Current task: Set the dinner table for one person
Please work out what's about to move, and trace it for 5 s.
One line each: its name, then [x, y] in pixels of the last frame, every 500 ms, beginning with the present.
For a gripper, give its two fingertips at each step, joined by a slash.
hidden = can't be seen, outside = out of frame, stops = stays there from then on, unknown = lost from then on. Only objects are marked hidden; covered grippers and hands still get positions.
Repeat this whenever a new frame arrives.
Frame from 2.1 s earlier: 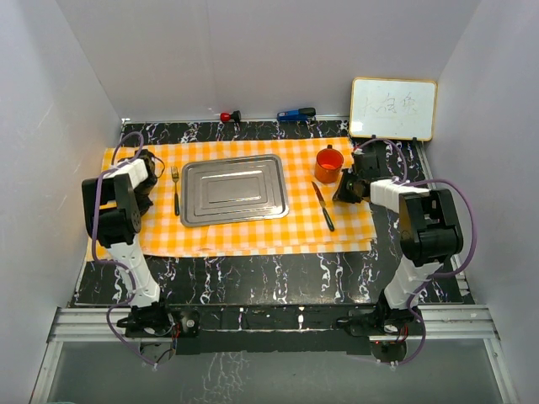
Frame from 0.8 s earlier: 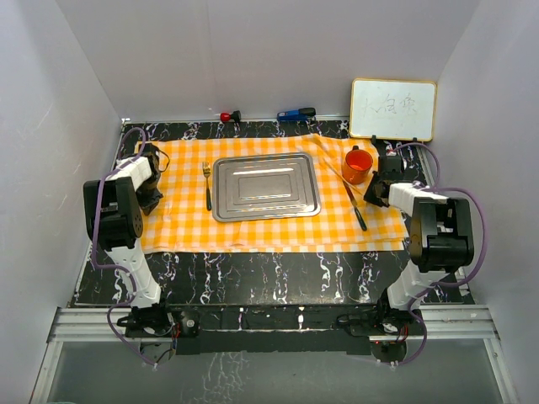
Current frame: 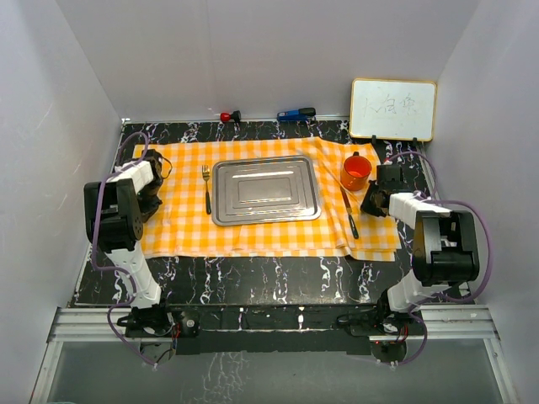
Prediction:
orange checkered tablecloth: [260, 199] [260, 199] [260, 200] [259, 200] [254, 201] [249, 211] [247, 206] stops
silver metal tray: [266, 190] [266, 190] [266, 190] [266, 190] [266, 190] [256, 200] stops
green-handled gold fork: [207, 189] [207, 189] [207, 189] [207, 189] [207, 189] [197, 201] [196, 193] stops
green-handled knife: [349, 213] [349, 213] [349, 213] [348, 215] [340, 217] [341, 221] [343, 220] [345, 218] stops
robot's left gripper: [142, 221]/[143, 221] [147, 178]/[148, 177] [152, 167]/[161, 162] [153, 164]/[166, 157] [173, 178]/[174, 177] [156, 192]/[157, 191] [157, 180]/[159, 179] [158, 181]/[159, 180] [157, 187]/[159, 185] [155, 189]/[159, 187] [154, 183]/[158, 182]
robot's right gripper: [364, 209]/[365, 210] [369, 197]/[374, 199] [376, 141]/[378, 142] [365, 156]/[366, 157] [363, 164]/[364, 165] [365, 167]/[367, 168] [368, 162]/[369, 162] [368, 160]/[369, 160] stops

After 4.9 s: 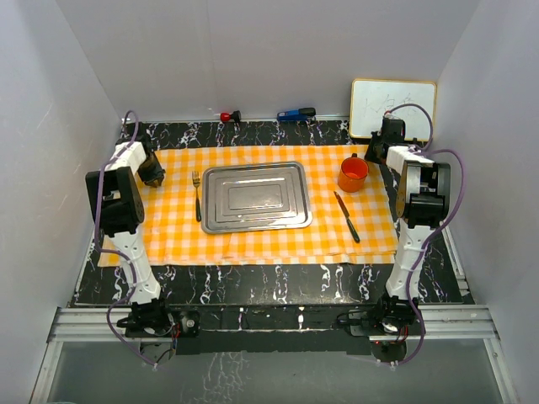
robot's left gripper: [155, 186]/[158, 185] [153, 182]/[158, 180] [149, 184]/[160, 179] [150, 202]/[162, 198] [115, 215]/[129, 206] [125, 235]/[138, 226] [127, 249]/[139, 238] [126, 242]/[136, 228] [135, 244]/[143, 230] [131, 247]/[136, 232] [128, 249]/[132, 235]
robot's right gripper: [367, 158]/[369, 158] [366, 156]/[368, 157] [369, 157]/[373, 159] [361, 181]/[365, 182] [346, 187]/[350, 188] [342, 192]/[347, 193] [344, 195]/[347, 196] [369, 214]/[371, 215] [362, 225]/[363, 225] stops

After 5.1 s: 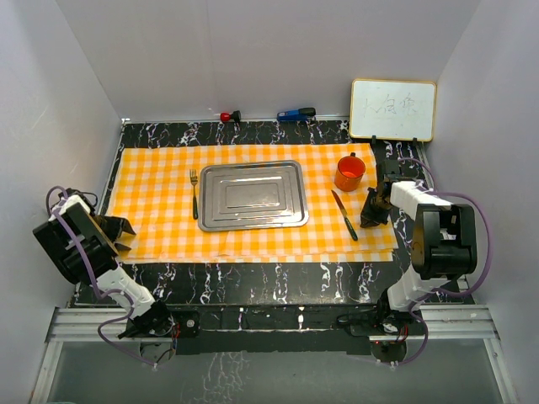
robot's left gripper: [128, 249]/[132, 236] [108, 244]/[116, 233] [113, 219]/[124, 209] [138, 183]/[154, 174] [169, 200]/[185, 195] [177, 201]/[192, 196] [182, 203]/[197, 199] [189, 204]/[200, 201] [189, 204]/[199, 201] [191, 203]/[201, 199] [181, 204]/[191, 199]
robot's right gripper: [362, 227]/[364, 228] [363, 225]/[364, 225] [365, 222]/[367, 223] [356, 194]/[361, 196] [330, 196]/[334, 197] stops

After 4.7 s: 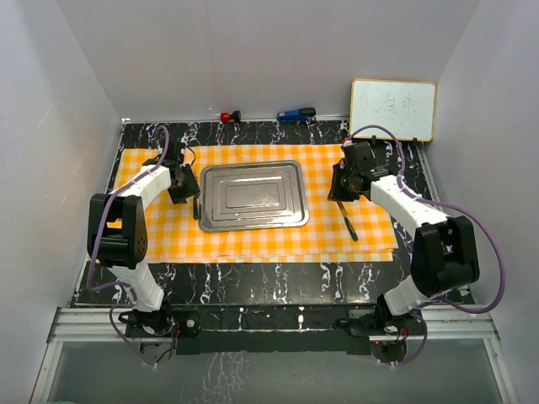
green-handled gold fork: [195, 194] [195, 194] [195, 194] [191, 192] [188, 190] [182, 195] [184, 203] [184, 203] [179, 203] [175, 209] [174, 213]
robot's left gripper: [186, 201]/[196, 196] [186, 204]/[195, 199] [187, 206]/[197, 200] [192, 205]/[196, 203] [189, 204]/[192, 202] [181, 206]/[185, 205] [180, 208]/[187, 205] [183, 216]/[188, 214] [180, 217]/[184, 216] [175, 221]/[179, 220] [172, 225]/[176, 225]

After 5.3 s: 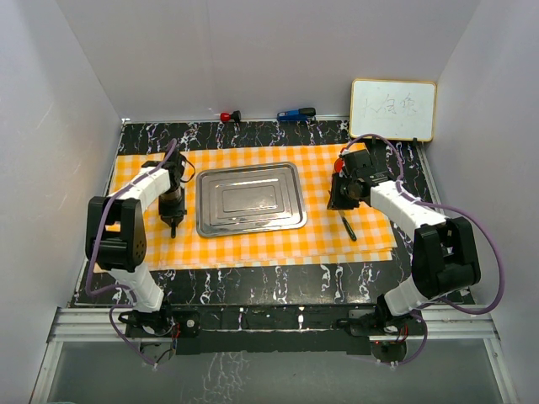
robot's left gripper: [172, 225]/[176, 225] [175, 227]/[179, 227] [174, 228]/[179, 227] [171, 221]/[178, 221] [165, 195]/[169, 195] [145, 188]/[146, 187] [153, 195]/[155, 194] stops
robot's right gripper: [328, 206]/[333, 207] [328, 207]/[332, 207] [328, 207]/[332, 208] [328, 207]/[332, 208] [330, 201]/[332, 202] [327, 195]/[329, 195] [309, 158]/[311, 159] [303, 157]/[305, 157] [303, 150]/[305, 150] [310, 156]/[312, 156] [313, 155]/[315, 155]

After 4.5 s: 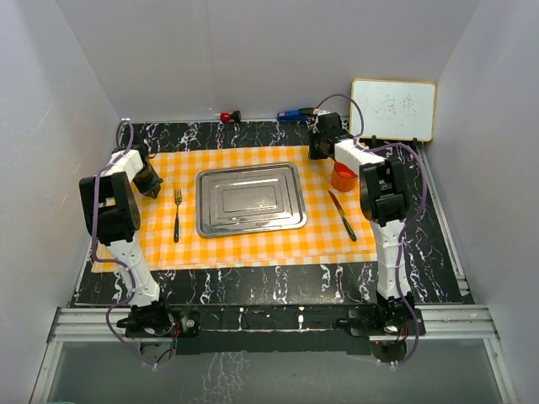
robot's left gripper: [155, 197]/[156, 196] [156, 196]/[158, 196] [165, 193]/[166, 193] [165, 193]/[166, 193] [165, 193]/[166, 193] [165, 193]/[166, 193] [165, 193]/[166, 193] [165, 193]/[166, 193] [161, 195]/[168, 192] [157, 199]/[179, 188] [158, 199]/[181, 188]
robot's right gripper: [310, 156]/[312, 156] [313, 155]/[314, 155] [320, 153]/[322, 153] [321, 153]/[322, 153] [340, 144]/[342, 145] [351, 153]/[353, 153] [367, 155]/[369, 155] [363, 154]/[365, 155] [349, 140]/[355, 140] [332, 152]/[340, 151] [338, 171]/[347, 169]

